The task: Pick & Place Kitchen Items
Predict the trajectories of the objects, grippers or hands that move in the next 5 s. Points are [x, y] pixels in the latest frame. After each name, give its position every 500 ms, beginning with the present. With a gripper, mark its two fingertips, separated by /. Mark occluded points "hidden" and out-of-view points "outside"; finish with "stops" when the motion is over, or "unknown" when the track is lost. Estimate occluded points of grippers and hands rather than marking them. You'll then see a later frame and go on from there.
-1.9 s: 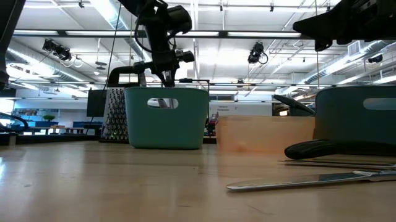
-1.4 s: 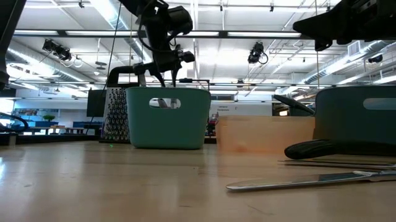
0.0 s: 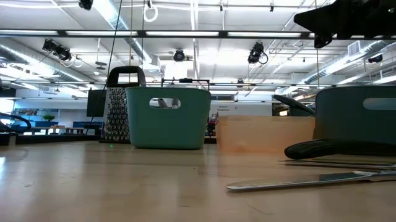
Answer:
silver table knife: [328, 179] [328, 179] [328, 179] [328, 179] [328, 179] [328, 179] [328, 179] [327, 179] [323, 180] [315, 181] [308, 181]
robot's left gripper: outside [106, 31]/[106, 31] [111, 45]/[111, 45] [110, 50]/[110, 50] [109, 52]/[109, 52] stops
robot's right gripper: [294, 18]/[294, 18] [294, 17]/[294, 17] [291, 25]/[290, 25] [312, 26]/[311, 28] [371, 102]/[338, 106] outside/[377, 136] outside/[375, 125] outside outside outside outside

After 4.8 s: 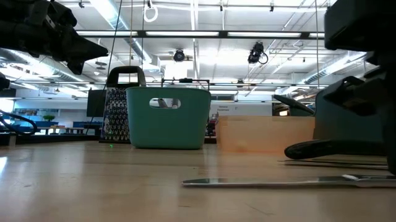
silver table knife: [309, 181] [307, 180] [305, 179] [301, 178] [288, 177] [283, 177] [283, 177] [282, 175] [278, 171] [270, 168] [268, 168]
robot's left gripper: [108, 52]/[107, 52] [102, 38]/[101, 37] [129, 9]/[129, 9] [175, 38]/[174, 38] [202, 114]/[201, 114] [171, 128]/[171, 128] [189, 26]/[188, 25] [184, 2]/[184, 1] [178, 11]/[177, 10] [181, 127]/[181, 127] [160, 165]/[160, 165]
robot's right gripper: outside [386, 182]/[382, 181] [374, 179]/[370, 178] [376, 178]/[372, 177] [332, 161]/[330, 161] [303, 134]/[301, 135] outside/[378, 132] outside/[377, 177] [387, 194]/[368, 186] [341, 184]/[331, 178] [340, 184]/[330, 178]

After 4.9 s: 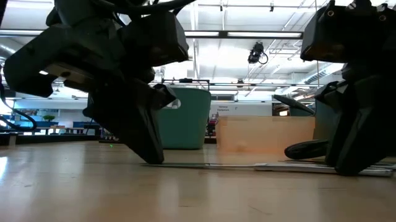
silver table knife: [268, 168] [267, 168] [274, 168] [284, 168] [296, 169] [296, 169] [296, 169] [297, 169] [298, 169] [300, 169] [302, 170]
robot's left gripper: [161, 165]/[161, 166] [159, 167]/[158, 167] [157, 182]/[156, 182] [164, 195]/[164, 196] [166, 201]/[166, 202] [165, 204]/[165, 204] [167, 204]/[167, 204] [167, 203]/[167, 203] [170, 203]/[170, 203] [171, 202]/[171, 202] [175, 196]/[173, 198]
robot's right gripper: [340, 184]/[330, 178] [345, 186]/[333, 181] [389, 174]/[357, 169] outside/[368, 173] outside/[386, 177] outside outside outside outside outside [385, 142]/[384, 142]

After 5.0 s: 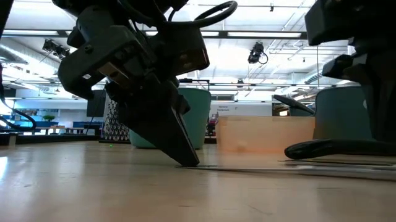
silver table knife: [302, 170] [292, 169] [278, 169] [284, 169] [289, 169] [295, 169] stops
robot's left gripper: [175, 196]/[173, 198] [171, 171]/[170, 171] [160, 158]/[159, 159] [162, 153]/[162, 153] [160, 188]/[160, 188] [159, 205]/[159, 205] [161, 206]/[161, 206] [157, 208]/[157, 208] [151, 212]/[151, 212] [147, 214]/[147, 214] [144, 215]/[144, 215]
robot's right gripper: [385, 142]/[384, 142] [387, 138]/[374, 137] [384, 135]/[371, 135] [373, 133]/[362, 132] [383, 134]/[370, 134] outside outside/[383, 166] [394, 158]/[362, 150] [388, 177]/[360, 167] [392, 200]/[368, 190] outside/[378, 194]

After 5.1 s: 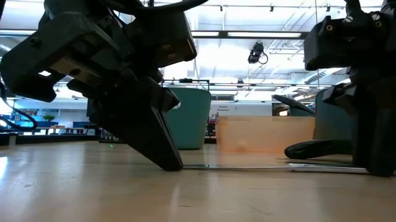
robot's left gripper: [144, 215]/[144, 215] [151, 207]/[151, 207] [162, 168]/[160, 169] [179, 158]/[178, 158] [188, 155]/[188, 155] [189, 178]/[189, 178] [188, 195]/[188, 195] [187, 198]/[187, 198] [186, 199]/[186, 199] [185, 188]/[185, 188] [184, 187]/[184, 188]
robot's right gripper: outside/[381, 196] outside/[386, 198] outside/[386, 199] outside/[383, 198] [395, 203]/[380, 197] outside/[381, 197] outside/[381, 194] outside/[378, 193] outside/[381, 194] [388, 196]/[374, 190] [382, 179]/[368, 174]

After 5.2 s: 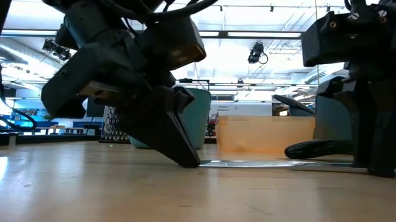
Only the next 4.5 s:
silver table knife: [294, 165] [292, 164] [289, 163] [287, 161] [286, 159] [284, 158] [283, 157] [282, 157] [278, 147] [274, 138]
robot's left gripper: [186, 182]/[185, 182] [193, 147]/[190, 149] [206, 141]/[202, 146] [202, 151]/[196, 156] [198, 165]/[191, 170] [197, 166]/[196, 166] [194, 168]/[194, 169] [186, 167]/[184, 168] [139, 86]/[137, 86] [119, 56]/[119, 56]
robot's right gripper: [377, 177]/[364, 172] [369, 174]/[357, 169] [361, 182]/[350, 176] [350, 178]/[340, 171] [344, 174]/[334, 168] [347, 177]/[337, 170] [353, 185]/[342, 179] [349, 180]/[345, 178] [340, 162]/[337, 161] [325, 148]/[323, 147]

